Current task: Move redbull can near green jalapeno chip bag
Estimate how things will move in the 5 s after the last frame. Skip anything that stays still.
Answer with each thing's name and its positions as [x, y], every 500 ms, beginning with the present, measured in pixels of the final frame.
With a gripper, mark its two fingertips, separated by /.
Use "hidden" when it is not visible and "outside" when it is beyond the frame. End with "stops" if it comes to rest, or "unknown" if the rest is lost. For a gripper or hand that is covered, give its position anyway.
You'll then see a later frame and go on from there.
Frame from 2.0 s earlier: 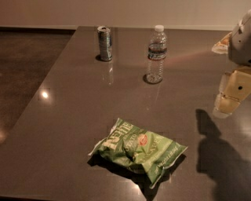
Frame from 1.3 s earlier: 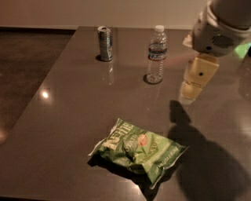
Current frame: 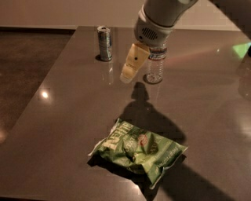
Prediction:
robot gripper: [125, 80]/[141, 33] [116, 73]/[137, 30] [111, 69]/[135, 29] [107, 65]/[132, 28] [103, 61]/[130, 27] [99, 57]/[129, 28] [95, 56]/[125, 30] [90, 54]/[121, 32] [85, 52]/[117, 33] [89, 47]/[110, 34] [95, 43]/[105, 35]

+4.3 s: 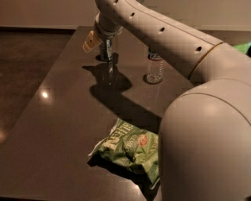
silver and blue Red Bull can: [105, 44] [103, 44] [101, 44] [98, 45] [97, 49] [100, 53] [107, 57] [110, 58] [116, 60] [126, 67] [136, 74]
robot gripper: [86, 50]/[114, 33] [94, 44]/[106, 35] [96, 42]/[103, 35] [93, 43]/[100, 36] [91, 47]/[100, 38] [93, 52]/[102, 42] [99, 56]/[109, 44] [102, 57]/[112, 45] [108, 59]/[119, 47] [119, 67]/[128, 54] [129, 74]/[138, 61]

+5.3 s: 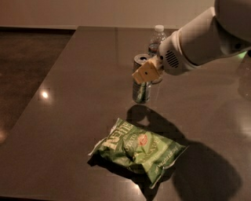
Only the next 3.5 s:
silver and blue Red Bull can: [142, 79] [147, 85] [150, 93] [151, 100] [151, 104] [151, 106] [150, 107] [149, 108]
robot gripper: [136, 80]/[144, 65] [142, 87]/[150, 71] [145, 94]/[153, 78] [148, 101]/[155, 85] [148, 106]/[156, 89] [149, 108]/[157, 91] [147, 113]/[157, 86] [146, 119]/[158, 81]

